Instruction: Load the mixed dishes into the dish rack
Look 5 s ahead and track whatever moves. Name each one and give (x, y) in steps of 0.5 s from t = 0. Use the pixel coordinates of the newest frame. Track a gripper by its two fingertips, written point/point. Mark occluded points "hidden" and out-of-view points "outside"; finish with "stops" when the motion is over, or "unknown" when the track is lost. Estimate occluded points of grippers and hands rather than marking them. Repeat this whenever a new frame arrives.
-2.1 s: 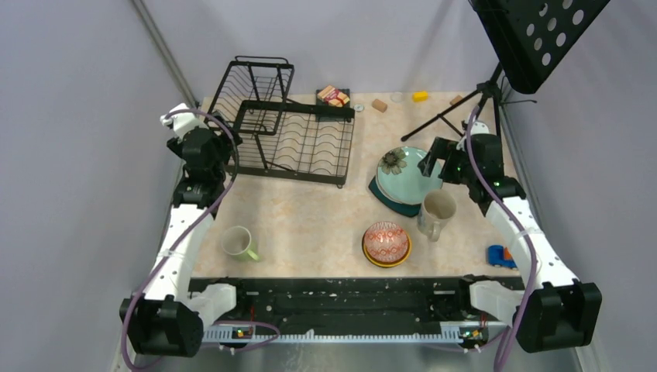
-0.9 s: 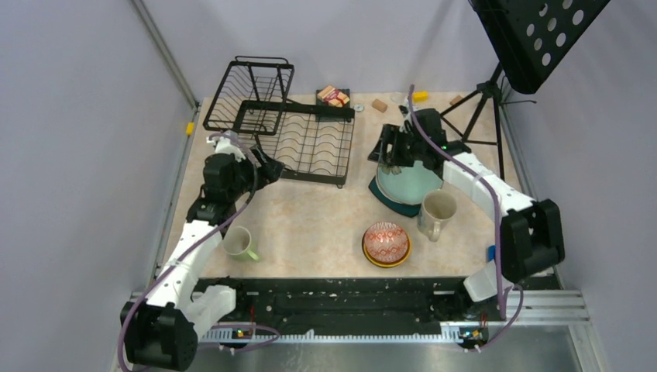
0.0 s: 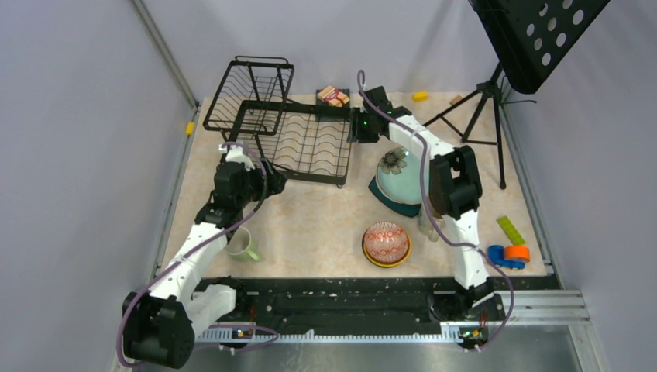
black wire dish rack: (281, 126) (277, 132) (272, 139) (267, 143) (266, 144) (269, 141) (273, 138) (274, 138) (275, 143) stops
robot's left gripper: (266, 183)/(286, 177) (266, 184)/(286, 178) (261, 185)/(282, 178) (256, 187)/(277, 179) (259, 195)/(281, 186) (271, 205)/(290, 196) (275, 198)/(294, 190) (262, 189)/(282, 181) (253, 192)/(275, 182) (254, 198)/(275, 188) (259, 203)/(279, 192)
robot's right gripper: (347, 142)/(356, 142) (339, 171)/(347, 171) (328, 192)/(337, 191) (315, 195)/(332, 190) (323, 129)/(341, 123) (325, 142)/(342, 131) (338, 164)/(355, 155) (325, 184)/(345, 176) (315, 195)/(337, 188) (318, 199)/(343, 192) (324, 171)/(351, 165)

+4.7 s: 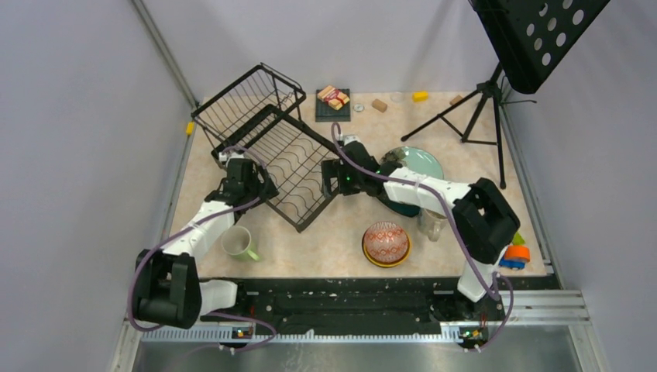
black wire dish rack: (275, 146) (275, 146) (275, 146) (276, 144) (277, 144) (279, 145) (288, 146) stops
robot's left gripper: (254, 200)/(275, 190) (265, 204)/(284, 193) (270, 204)/(285, 195) (268, 201)/(285, 193) (266, 198)/(283, 190) (263, 197)/(280, 190) (261, 190)/(279, 183) (260, 191)/(279, 184) (256, 188)/(279, 180) (249, 184)/(272, 174) (258, 176)/(279, 170)
robot's right gripper: (322, 191)/(349, 187) (324, 146)/(350, 140) (329, 160)/(351, 151) (334, 179)/(354, 170) (329, 165)/(350, 154) (329, 181)/(348, 168) (329, 191)/(350, 178) (329, 202)/(351, 188) (331, 180)/(358, 170) (374, 153)/(404, 155) (427, 152)/(452, 161)

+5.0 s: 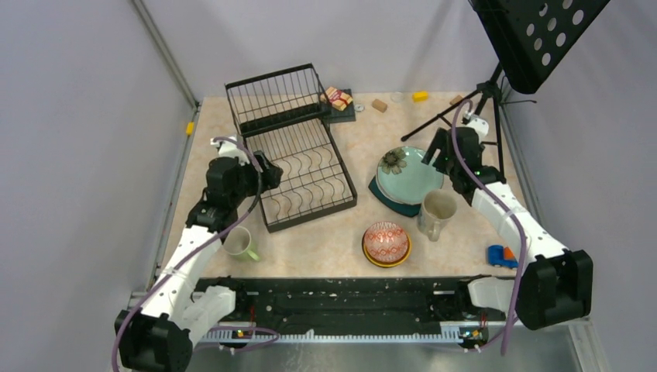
robot's left gripper: (260, 176)/(281, 170) (276, 171)/(296, 169) (285, 170)/(304, 172) (288, 172)/(306, 174) (330, 167)/(348, 174) (367, 158)/(385, 165) (375, 168)/(383, 171) (379, 169)/(382, 169) (381, 168)/(385, 169) (384, 165)/(391, 166) (387, 168)/(394, 168)
robot's right gripper: (429, 153)/(453, 163) (435, 171)/(453, 180) (433, 174)/(444, 180) (438, 173)/(442, 175) (442, 172)/(446, 174) (440, 173)/(445, 175) (438, 174)/(442, 176) (428, 175)/(440, 179) stops

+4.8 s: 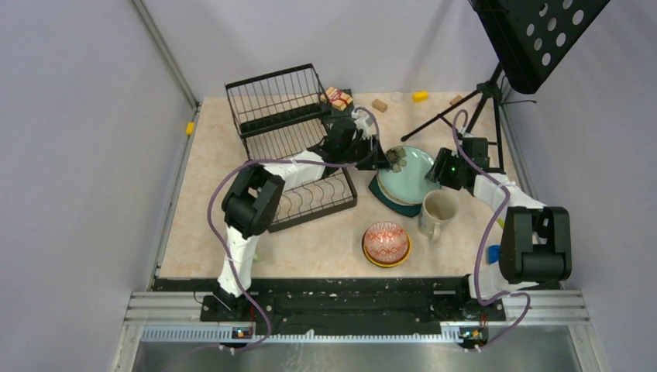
mint green flower plate: (410, 175) (411, 174) (413, 173) (411, 169) (405, 159) (396, 145) (393, 140) (391, 139) (388, 140) (387, 136) (379, 127)
robot's left gripper: (386, 167)/(393, 167) (388, 169)/(391, 168) (393, 165)/(395, 165) (395, 160)/(396, 160) (383, 148)/(384, 148) (375, 134)/(376, 134) (370, 129)/(371, 129) (370, 127)/(371, 128) (364, 128)/(368, 130) (339, 111)/(351, 117) (268, 99)/(298, 101)
robot's right gripper: (425, 177)/(437, 181) (424, 176)/(436, 180) (421, 171)/(441, 178) (429, 160)/(452, 168) (423, 159)/(444, 168) (409, 144)/(420, 152) (406, 141)/(410, 144) (406, 142)/(407, 143) (400, 143)/(402, 144) (404, 145)/(406, 145) (393, 127)/(396, 126)

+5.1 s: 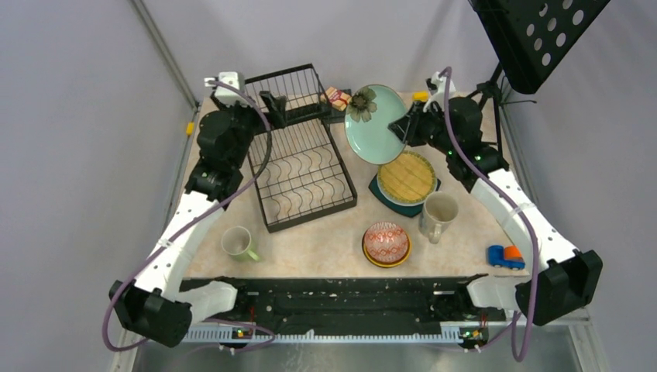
black wire dish rack: (291, 148) (291, 148) (292, 148) (299, 149) (307, 150) stops
mint green flower plate: (377, 124) (364, 111) (351, 97) (338, 82) (326, 67) stops
robot's left gripper: (253, 97)/(284, 97) (199, 112)/(227, 102) (230, 113)/(250, 104) (248, 112)/(263, 106) (257, 115)/(275, 110) (249, 119)/(270, 113) stops
robot's right gripper: (390, 125)/(394, 124) (375, 115)/(378, 115) (366, 100)/(370, 99) (353, 84)/(357, 83) (335, 66)/(339, 65) (331, 65)/(335, 64) (331, 63)/(336, 61) (327, 72)/(331, 70) (326, 67)/(330, 66) (329, 65)/(334, 64) (330, 73)/(335, 72)

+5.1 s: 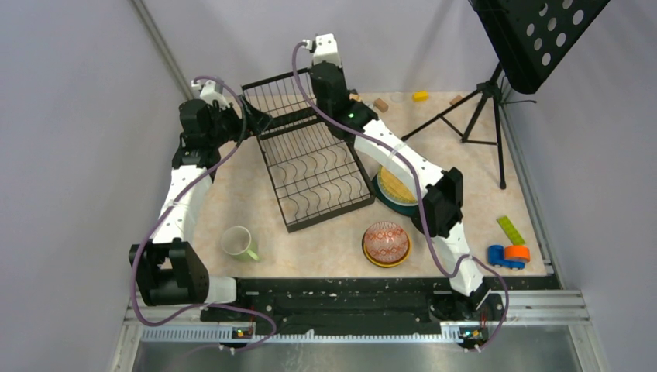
robot's left gripper: (252, 122)/(271, 116) (252, 122)/(271, 117) (254, 124)/(270, 119) (254, 128)/(270, 122) (254, 128)/(270, 122) (253, 128)/(270, 123) (253, 129)/(270, 123) (253, 129)/(271, 124) (248, 129)/(270, 122) (232, 129)/(258, 121) (235, 158)/(259, 150)
robot's right gripper: (330, 73)/(335, 72) (327, 75)/(333, 74) (328, 74)/(334, 73) (330, 64)/(335, 62) (330, 60)/(334, 58) (330, 73)/(334, 71) (333, 74)/(338, 73) (331, 74)/(349, 70) (325, 69)/(349, 64) (362, 90)/(387, 88) (410, 143)/(432, 149)

